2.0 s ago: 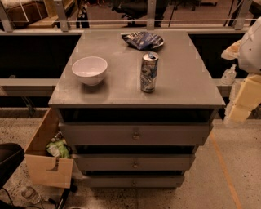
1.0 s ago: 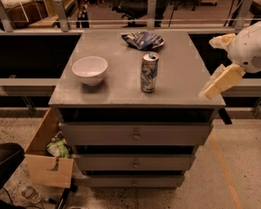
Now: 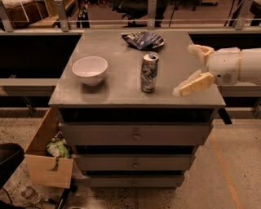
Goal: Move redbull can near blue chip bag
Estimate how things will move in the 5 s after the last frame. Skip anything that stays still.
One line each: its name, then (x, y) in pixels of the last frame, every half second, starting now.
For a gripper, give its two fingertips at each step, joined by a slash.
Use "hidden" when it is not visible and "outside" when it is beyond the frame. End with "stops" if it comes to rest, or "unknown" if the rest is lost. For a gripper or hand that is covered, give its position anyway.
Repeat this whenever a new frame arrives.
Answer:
Red Bull can: (149, 72) (149, 72) (149, 72) (149, 72) (149, 72) (149, 72) (149, 72) (147, 71) (146, 71) (150, 64) (152, 59)
robot gripper: (175, 93)/(189, 48) (169, 90)/(184, 47) (169, 91)/(185, 48) (155, 90)/(173, 51) (145, 88)/(164, 51) (137, 83)/(153, 51) (133, 76)/(144, 56) (133, 72)/(141, 58) (133, 71)/(140, 59) (138, 64)/(144, 53) (141, 57)/(147, 47)

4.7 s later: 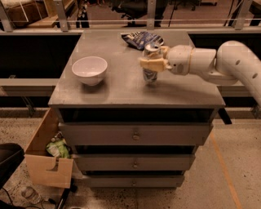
Red Bull can: (151, 62) (152, 57) (153, 56) (154, 53) (160, 45) (169, 33) (176, 25) (178, 25) (176, 28) (173, 32) (170, 36)
robot gripper: (140, 62)/(146, 51) (142, 55)/(147, 45) (142, 54)/(148, 44) (144, 52)/(149, 43) (150, 43)/(155, 34) (158, 31)/(164, 23) (165, 23)/(172, 17) (168, 23)/(175, 17) (166, 26)/(174, 20) (163, 30)/(172, 24) (160, 34)/(169, 27)

